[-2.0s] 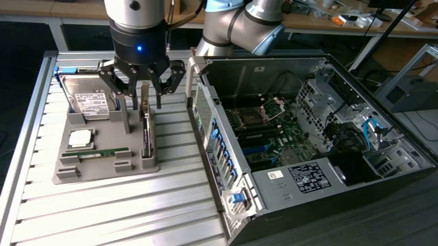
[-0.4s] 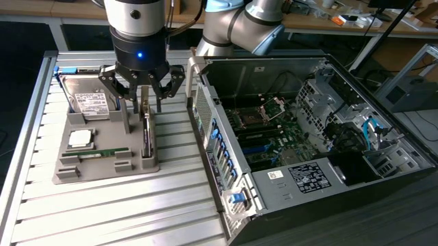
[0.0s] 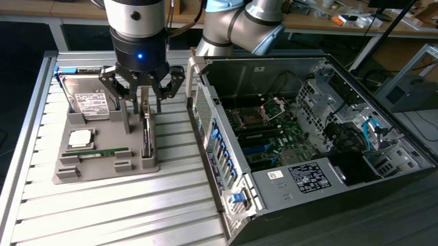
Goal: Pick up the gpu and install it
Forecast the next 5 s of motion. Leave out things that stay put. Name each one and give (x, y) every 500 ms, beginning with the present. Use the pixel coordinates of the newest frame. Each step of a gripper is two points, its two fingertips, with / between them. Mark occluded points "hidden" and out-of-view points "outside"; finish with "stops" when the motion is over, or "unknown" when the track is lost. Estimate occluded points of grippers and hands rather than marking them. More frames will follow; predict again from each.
gripper: (162, 110)/(142, 111) (162, 111)/(142, 112) (162, 112)/(142, 113) (162, 113)/(142, 114) (162, 114)/(142, 115) (162, 116)/(142, 117) (162, 117)/(142, 118) (162, 118)/(143, 120) (162, 121)/(143, 122) stops

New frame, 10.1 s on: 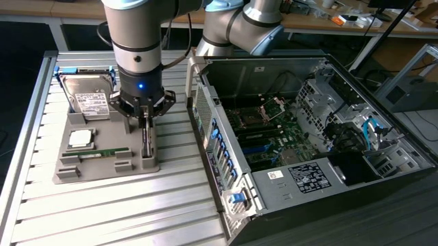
gripper: (155, 125)/(147, 126) (155, 123)/(147, 124) (155, 123)/(147, 123) (155, 122)/(147, 123) (155, 121)/(147, 122) (154, 121)/(147, 121) (154, 120)/(147, 120) (154, 119)/(147, 119) (154, 117)/(147, 118) stops

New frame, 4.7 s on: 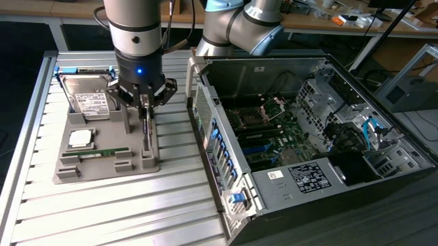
graphics card with metal bracket: (146, 118) (146, 117) (146, 116) (146, 115) (146, 114) (146, 113) (146, 112) (145, 110) (145, 109) (145, 107) (145, 105)
gripper: (154, 116)/(146, 116) (154, 115)/(146, 115) (154, 113)/(146, 114) (154, 112)/(146, 113) (154, 111)/(146, 111) (154, 110)/(146, 110) (154, 108)/(146, 109) (154, 107)/(146, 107) (154, 105)/(145, 105) (153, 103)/(145, 104) (153, 101)/(145, 102)

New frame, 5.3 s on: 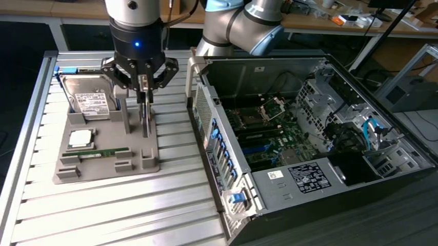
graphics card with metal bracket: (145, 104) (145, 102) (145, 101) (144, 100) (144, 99) (144, 98) (144, 97) (144, 96) (144, 95) stops
gripper: (153, 100)/(145, 101) (153, 99)/(145, 99) (153, 98)/(145, 98) (153, 97)/(145, 97) (153, 96)/(144, 96) (153, 95)/(144, 95) (153, 93)/(144, 94) (153, 92)/(144, 93) (153, 91)/(144, 92) stops

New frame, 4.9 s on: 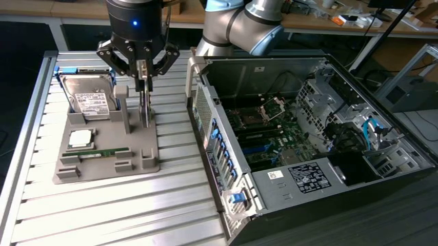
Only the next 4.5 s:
graphics card with metal bracket: (144, 92) (144, 91) (144, 90) (144, 88) (144, 87) (144, 85) (144, 84) (144, 83) stops
gripper: (153, 89)/(144, 89) (153, 87)/(144, 88) (152, 86)/(144, 86) (152, 84)/(143, 84) (152, 83)/(143, 83) (152, 82)/(143, 82) (152, 80)/(143, 81) (152, 79)/(143, 79) stops

